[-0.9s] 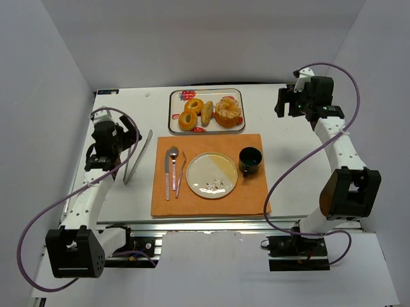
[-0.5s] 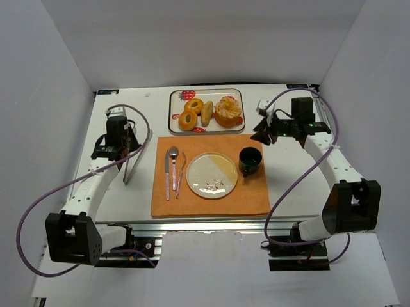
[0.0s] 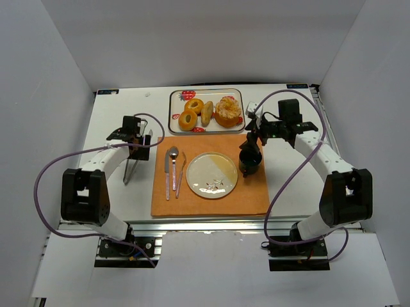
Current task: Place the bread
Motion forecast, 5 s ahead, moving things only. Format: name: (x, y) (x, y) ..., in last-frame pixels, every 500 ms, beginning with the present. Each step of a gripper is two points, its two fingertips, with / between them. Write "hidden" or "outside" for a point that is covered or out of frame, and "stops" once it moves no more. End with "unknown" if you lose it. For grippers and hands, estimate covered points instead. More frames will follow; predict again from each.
metal tongs: (135, 156) (135, 156) (136, 154) (143, 129) (167, 127) (168, 126) (169, 129) (170, 130) (183, 153) (190, 167) (193, 166)
golden bagel: (188, 120) (188, 120) (188, 120) (188, 120) (188, 120) (188, 120) (188, 120) (187, 120) (206, 142) (215, 159) (216, 163)
robot's left gripper: (125, 156)/(142, 158) (124, 160)/(140, 162) (135, 159)/(138, 159) (144, 134)/(149, 133) (165, 132)/(173, 130) (165, 130)/(173, 129) (165, 133)/(174, 133) (168, 135)/(172, 135) (176, 149)/(179, 149) (187, 175)/(193, 175) (186, 171)/(195, 171)
robot's right gripper: (239, 147)/(245, 129) (240, 149)/(246, 131) (242, 147)/(248, 129) (242, 143)/(249, 125) (242, 143)/(249, 125) (242, 143)/(249, 125) (242, 143)/(249, 125) (242, 143)/(249, 125) stops

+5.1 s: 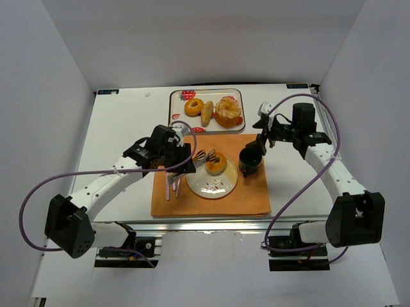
metal tongs: (193, 166) (191, 143) (187, 119) (196, 124) (193, 128) (179, 148) (173, 171) (177, 178) (175, 174) (159, 151) (137, 147)
oblong bread roll: (207, 113) (207, 113) (207, 113) (207, 113) (207, 114) (198, 126) (192, 152) (196, 166) (196, 168) stops
robot's left gripper: (186, 170)/(195, 170) (187, 145)/(197, 145) (186, 125)/(195, 124) (191, 131)/(200, 130) (194, 131)/(197, 131) (180, 149)/(183, 148) (173, 176)/(176, 175) (174, 184)/(180, 182) (173, 184)/(182, 182) (162, 155)/(166, 155) (133, 149)/(141, 149)

